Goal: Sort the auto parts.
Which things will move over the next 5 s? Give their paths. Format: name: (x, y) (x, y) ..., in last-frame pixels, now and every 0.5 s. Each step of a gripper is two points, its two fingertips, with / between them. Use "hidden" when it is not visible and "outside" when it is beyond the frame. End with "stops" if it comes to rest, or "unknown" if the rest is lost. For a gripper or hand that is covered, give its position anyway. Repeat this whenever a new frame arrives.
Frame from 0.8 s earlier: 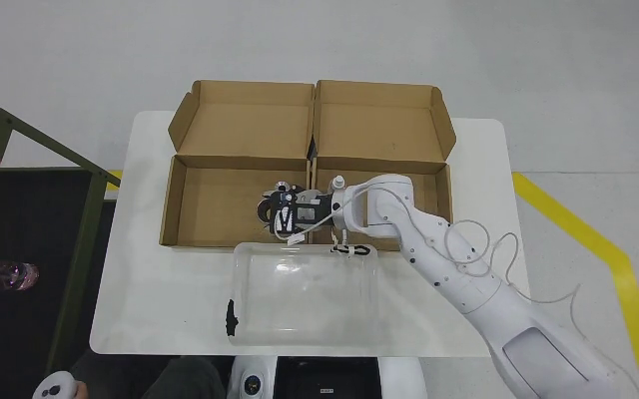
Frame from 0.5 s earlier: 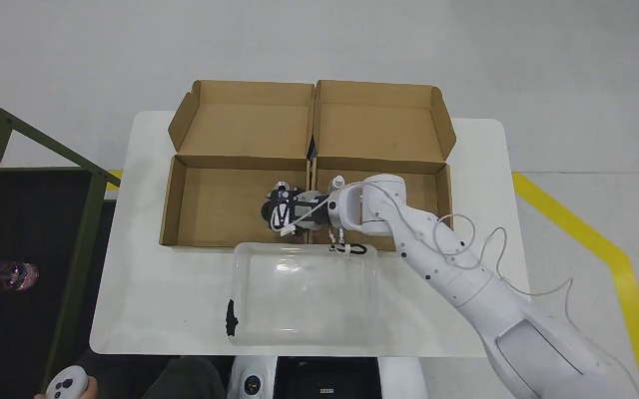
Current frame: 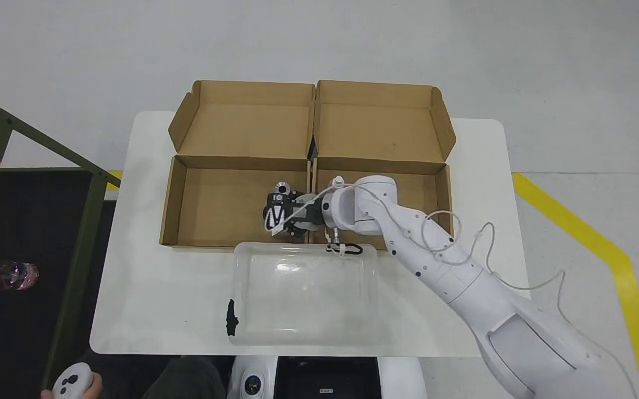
robot's right gripper: (272, 229)/(273, 202) (274, 234)/(276, 200) (269, 237)/(271, 191) (267, 228)/(271, 173) (280, 239)/(287, 169) (316, 250)/(330, 177) (353, 248)/(382, 181) (394, 248)/(436, 192) (421, 244)/(471, 197) (435, 244)/(490, 200) (435, 244)/(490, 200)

